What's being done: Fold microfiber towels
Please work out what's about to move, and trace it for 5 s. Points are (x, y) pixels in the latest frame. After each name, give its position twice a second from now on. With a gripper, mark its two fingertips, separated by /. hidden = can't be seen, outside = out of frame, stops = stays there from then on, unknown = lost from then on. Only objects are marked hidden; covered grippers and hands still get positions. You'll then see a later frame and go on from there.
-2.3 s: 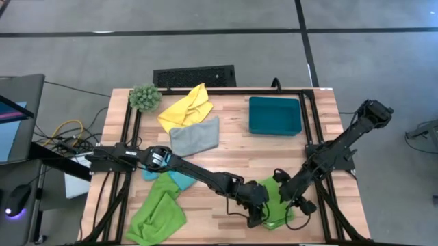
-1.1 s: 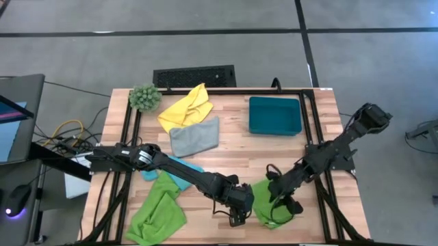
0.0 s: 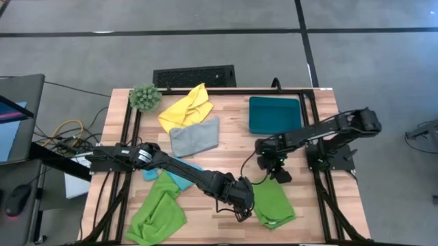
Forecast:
folded green towel: (272, 204) (272, 204) (272, 204) (271, 203) (269, 200) (267, 195) (265, 191) (264, 184) (259, 168) (259, 150) (262, 128)
robot's left gripper: (242, 197)/(245, 204) (242, 199)/(246, 206) (242, 199)/(246, 207) (241, 199)/(245, 206) (240, 201)/(245, 208) (241, 196)/(247, 201) (238, 185)/(244, 191) (237, 188)/(243, 194) (237, 182)/(243, 188) (233, 173)/(239, 180) (233, 172)/(238, 179)
robot's right gripper: (270, 180)/(267, 175) (268, 183)/(264, 179) (269, 187)/(265, 183) (266, 184)/(266, 184) (265, 177)/(265, 177) (265, 174)/(265, 174) (266, 171)/(266, 171) (267, 166)/(267, 166) (267, 155)/(267, 155) (266, 141)/(266, 141) (263, 123)/(263, 122)

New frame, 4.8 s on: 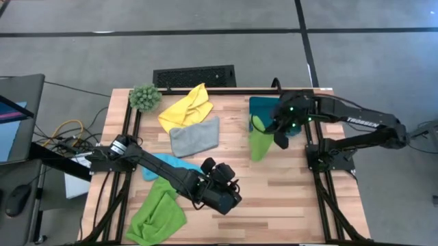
folded green towel: (261, 138) (264, 113) (263, 101) (265, 103) (268, 107) (263, 105) (262, 108) (266, 112) (270, 114) (274, 116) (275, 117)
robot's left gripper: (233, 172)/(238, 179) (233, 172)/(239, 179) (234, 169)/(239, 176) (233, 151)/(240, 157) stops
robot's right gripper: (263, 132)/(263, 132) (268, 104)/(268, 104) (268, 91)/(268, 91) (266, 92)/(266, 92) (273, 96)/(273, 96) (265, 91)/(265, 91) (267, 97)/(267, 97) (274, 103)/(274, 103) (284, 110)/(284, 110) (289, 117)/(289, 117) (290, 121)/(290, 121)

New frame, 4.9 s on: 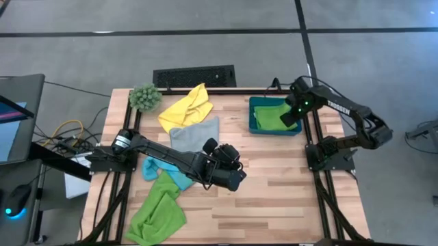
gray towel: (195, 137) (195, 137) (195, 137) (195, 137) (195, 137) (195, 137) (195, 137) (195, 137) (195, 137) (198, 140) (204, 146)
robot's left gripper: (233, 149)/(239, 155) (233, 150)/(239, 156) (233, 150)/(239, 156) (228, 149)/(234, 155) (195, 144)/(202, 149) (181, 145)/(188, 149) (175, 143)/(183, 146) stops
robot's right gripper: (289, 120)/(290, 120) (288, 123)/(289, 121) (285, 123)/(290, 119) (287, 115)/(293, 111) (265, 119)/(268, 113) (234, 139)/(233, 131) (221, 145)/(220, 138) (217, 147)/(216, 141) (216, 142)/(215, 138) (218, 141)/(218, 141) (223, 145)/(223, 145)

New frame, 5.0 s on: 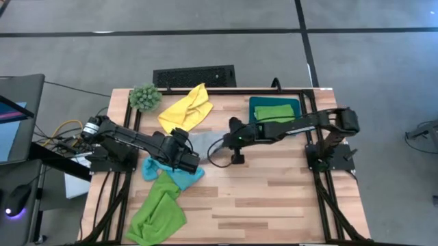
gray towel: (204, 146) (217, 156) (224, 156) (228, 146) (233, 136) (228, 121) (227, 136) (229, 146) (231, 151) stops
robot's left gripper: (176, 143)/(183, 147) (185, 147)/(191, 152) (209, 153)/(213, 161) (216, 152)/(219, 159) (217, 150)/(221, 157) (211, 146)/(215, 153) (205, 147)/(210, 154) (205, 151)/(209, 159) (205, 152)/(209, 159) (201, 151)/(205, 158) (194, 146)/(199, 153)
robot's right gripper: (223, 145)/(223, 145) (233, 147)/(233, 147) (236, 139)/(236, 139) (235, 124)/(235, 124) (235, 114)/(235, 114) (230, 104)/(230, 104) (235, 143)/(235, 143) (249, 167)/(249, 167) (253, 176)/(253, 174) (244, 170)/(245, 162) (227, 146)/(229, 139)

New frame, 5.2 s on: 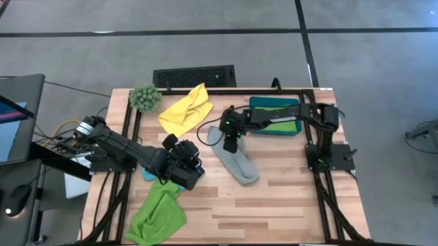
robot's right gripper: (224, 142)/(225, 135) (225, 140)/(226, 133) (225, 142)/(227, 137) (225, 139)/(225, 139) (223, 137)/(224, 135) (221, 138)/(222, 132) (221, 140)/(222, 134) (222, 138)/(223, 133) (224, 137)/(224, 137) (226, 133)/(226, 133) (230, 123)/(230, 123)

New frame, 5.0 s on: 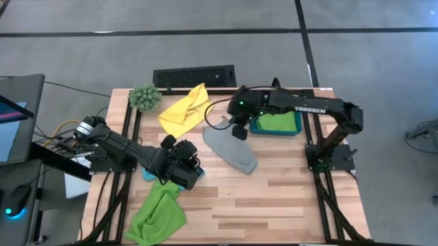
gray towel: (231, 146) (232, 145) (235, 143) (238, 142) (241, 141) (243, 140) (242, 140) (243, 140) (243, 140) (244, 136) (237, 124)
robot's left gripper: (191, 148)/(197, 154) (191, 148)/(196, 155) (192, 140)/(197, 147) (208, 134)/(210, 141) (213, 133)/(214, 139) (216, 142)/(217, 149) (217, 142)/(219, 148) (218, 140)/(220, 146) (220, 145)/(221, 148) (219, 140)/(219, 140) (208, 112)/(208, 112)
robot's right gripper: (230, 123)/(230, 123) (233, 126)/(233, 126) (239, 125)/(239, 125) (245, 125)/(245, 125) (249, 123)/(249, 123) (249, 121)/(249, 121) (249, 121)/(249, 121) (249, 121)/(249, 121) (249, 121)/(249, 121) (251, 116)/(251, 116) (252, 97)/(252, 97)

